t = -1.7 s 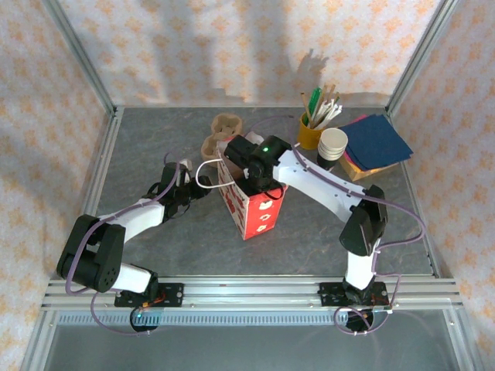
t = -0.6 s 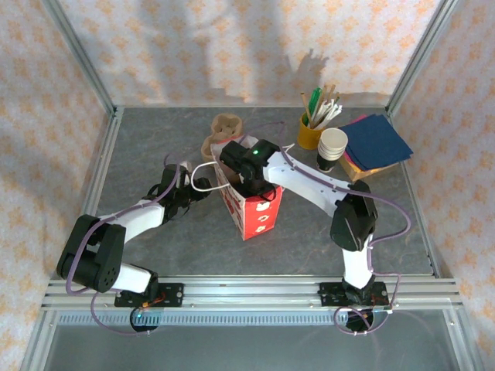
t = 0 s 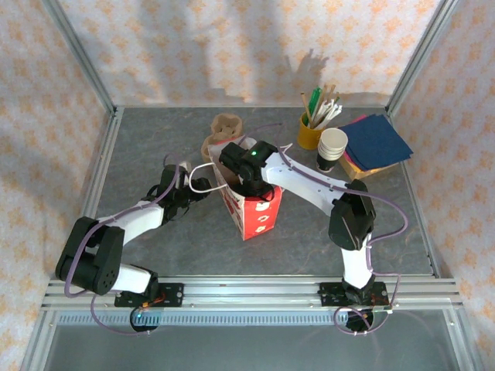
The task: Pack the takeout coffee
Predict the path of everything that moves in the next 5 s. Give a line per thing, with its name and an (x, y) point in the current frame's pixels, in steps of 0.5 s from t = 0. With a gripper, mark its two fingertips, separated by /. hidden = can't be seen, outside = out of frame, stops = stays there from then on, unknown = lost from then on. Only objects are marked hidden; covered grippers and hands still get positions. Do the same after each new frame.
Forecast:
robot's left gripper: (200, 189)/(209, 185) (200, 188)/(209, 184) (200, 188)/(209, 184) (199, 187)/(208, 183) (199, 187)/(208, 183) (199, 187)/(208, 183) (199, 188)/(208, 184) (198, 190)/(207, 186) (188, 193)/(200, 187) (178, 192)/(188, 184) (195, 187)/(206, 179)

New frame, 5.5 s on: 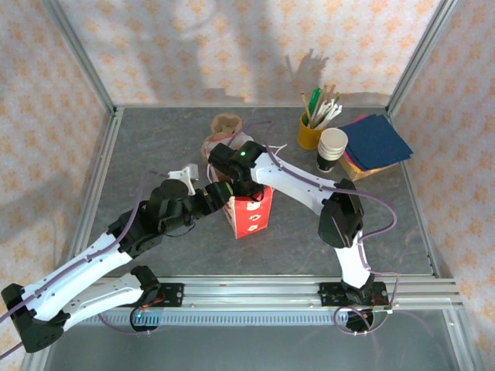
red paper bag with white handles: (241, 186) (241, 186) (239, 186) (240, 186) (242, 184) (245, 184) (247, 186) (251, 186) stops
robot's left gripper: (217, 195)/(230, 188) (217, 197)/(229, 190) (217, 198)/(229, 191) (216, 198)/(228, 192) (216, 199)/(229, 192) (214, 197)/(227, 190) (213, 188)/(225, 181) stops
robot's right gripper: (235, 206)/(254, 198) (233, 203)/(253, 196) (232, 198)/(252, 191) (231, 198)/(253, 191) (230, 194)/(253, 187) (230, 190)/(254, 183) (234, 191)/(258, 185) (237, 190)/(261, 185) (239, 189)/(262, 184) (239, 189)/(263, 183) (238, 183)/(262, 177)

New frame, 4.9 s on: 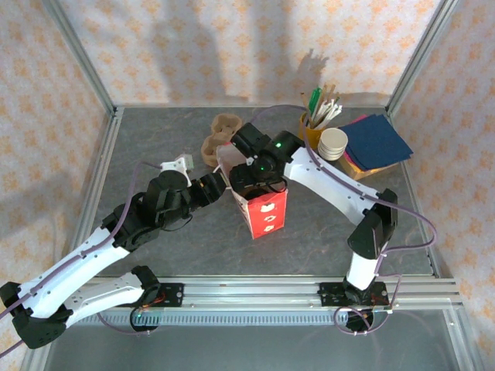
brown paper-wrapped straw: (307, 115) (307, 115) (307, 115) (307, 115) (307, 115) (307, 115) (307, 115) (307, 115) (310, 110) (314, 79) (287, 99)
robot's left gripper: (210, 185)/(223, 179) (209, 185)/(222, 179) (207, 184)/(221, 178) (201, 169)/(216, 163) (177, 151)/(193, 143) (177, 144)/(192, 137) (177, 144)/(193, 137) (179, 145)/(194, 138) (179, 144)/(194, 137) (180, 145)/(195, 137) (178, 149)/(194, 142)
robot's right gripper: (238, 185)/(263, 179) (236, 178)/(261, 173) (232, 165)/(257, 160) (276, 119)/(302, 121) (325, 102)/(345, 108) (300, 92)/(314, 94) (292, 87)/(305, 86) (294, 93)/(299, 93) (302, 78)/(302, 78) (321, 29)/(321, 29) (309, 44)/(309, 44)

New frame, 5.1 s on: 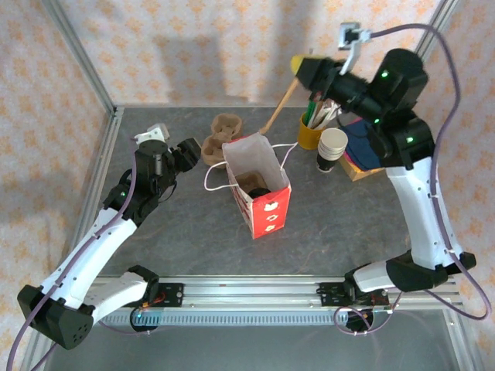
brown paper-wrapped straw: (282, 104) (258, 157) (258, 154) (258, 154) (258, 154) (258, 154) (258, 154) (257, 154) (251, 159) (244, 171) (241, 182)
robot's left gripper: (178, 150)/(193, 142) (180, 150)/(195, 143) (183, 150)/(197, 143) (183, 151)/(198, 144) (186, 155)/(200, 147) (186, 135)/(202, 129) (231, 100)/(245, 100) (260, 115)/(266, 115) (258, 108)/(258, 108) (239, 110)/(249, 113) (217, 109)/(229, 110)
robot's right gripper: (293, 60)/(293, 60) (254, 121)/(254, 121) (253, 105)/(271, 100) (343, 73)/(364, 82) (382, 120)/(398, 132) (372, 132)/(388, 144) (369, 138)/(385, 149) stops

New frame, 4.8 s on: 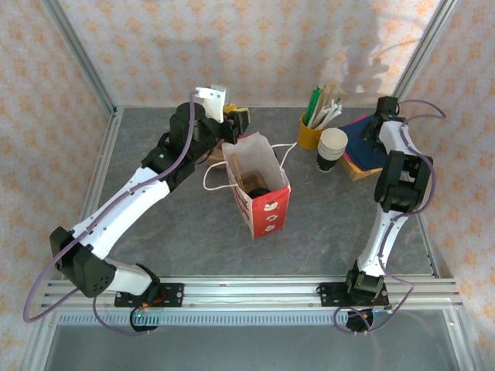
dark blue napkin: (375, 142) (375, 142) (374, 142) (373, 141) (378, 124) (357, 88) (299, 91) (251, 132) (245, 158) (250, 164) (247, 162)
robot's left gripper: (235, 106)/(246, 110) (203, 127)/(212, 126) (204, 135)/(212, 134) (203, 135)/(211, 134) (200, 136)/(209, 135) (200, 136)/(208, 134) (201, 137)/(209, 135) (200, 137)/(208, 136) (200, 137)/(208, 136) (201, 139)/(209, 137) (203, 142)/(210, 141)
robot's right gripper: (369, 137)/(386, 148) (368, 133)/(387, 144) (366, 140)/(383, 149) (372, 140)/(380, 144) (381, 128)/(382, 128) (371, 88)/(371, 88) (300, 83)/(300, 83) (251, 133)/(251, 133) (250, 156)/(250, 156) (254, 164)/(254, 164) (249, 161)/(260, 159)

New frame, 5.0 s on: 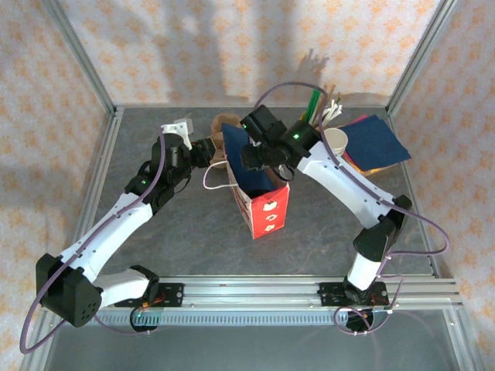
dark blue napkin: (247, 162) (251, 172) stops
dark blue napkin: (374, 143) (374, 143) (374, 143) (374, 143) (374, 143) (374, 143) (374, 143) (375, 132) (377, 122) (349, 106) (280, 98)
robot's left gripper: (203, 142)/(210, 141) (202, 142)/(210, 140) (201, 141)/(209, 140) (200, 141)/(209, 139) (173, 139)/(190, 133) (164, 139)/(182, 132) (165, 140)/(183, 133) (165, 140)/(183, 133) (165, 141)/(183, 134) stops
robot's right gripper: (248, 160)/(259, 158) (239, 145)/(250, 143) (241, 140)/(253, 138) (358, 91)/(374, 99) (371, 125)/(389, 138) (365, 137)/(383, 150) (364, 138)/(381, 150) (370, 143)/(376, 147) (379, 130)/(380, 130) (383, 99)/(383, 99) (281, 94)/(281, 94)

